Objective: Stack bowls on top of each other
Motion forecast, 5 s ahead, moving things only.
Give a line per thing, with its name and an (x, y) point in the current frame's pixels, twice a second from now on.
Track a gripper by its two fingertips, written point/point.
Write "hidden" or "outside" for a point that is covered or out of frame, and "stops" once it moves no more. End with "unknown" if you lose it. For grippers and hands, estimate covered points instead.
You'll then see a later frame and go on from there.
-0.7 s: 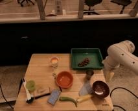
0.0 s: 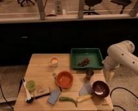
robot's right gripper: (108, 81)/(104, 64) (108, 81)/(104, 64) (108, 81)/(104, 64) (111, 85)/(105, 69) (113, 89)/(104, 73) (114, 91)/(104, 75) (115, 93)/(104, 77) (116, 93)/(104, 78) (116, 93)/(105, 80) (114, 92)/(105, 81) (114, 93)/(105, 81)

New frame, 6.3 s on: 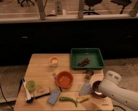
dark brown bowl: (101, 89) (101, 89) (101, 89) (101, 89) (101, 89) (101, 89) (101, 89) (100, 89) (100, 89) (99, 89) (98, 88)
robot's right gripper: (110, 89)/(107, 85) (110, 89)/(106, 85) (113, 92)/(105, 83) (117, 95)/(104, 81) (118, 96)/(103, 83) (115, 97)/(99, 86) (113, 100)/(99, 90) (107, 98)/(102, 95) (104, 97)/(103, 97) (105, 96)/(105, 95) (106, 94)/(103, 92)

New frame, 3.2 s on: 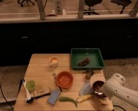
dark brown bowl: (101, 89) (100, 89) (99, 89) (98, 88) (98, 88) (97, 88) (96, 87) (95, 87) (94, 87) (94, 86) (93, 86)
robot's right gripper: (110, 99)/(100, 92) (105, 97)/(103, 96) (104, 97)/(103, 96) (105, 94)/(104, 93) (105, 95)/(102, 92) (105, 94)/(101, 92) (105, 94)/(101, 92) (104, 93)/(101, 91) stops

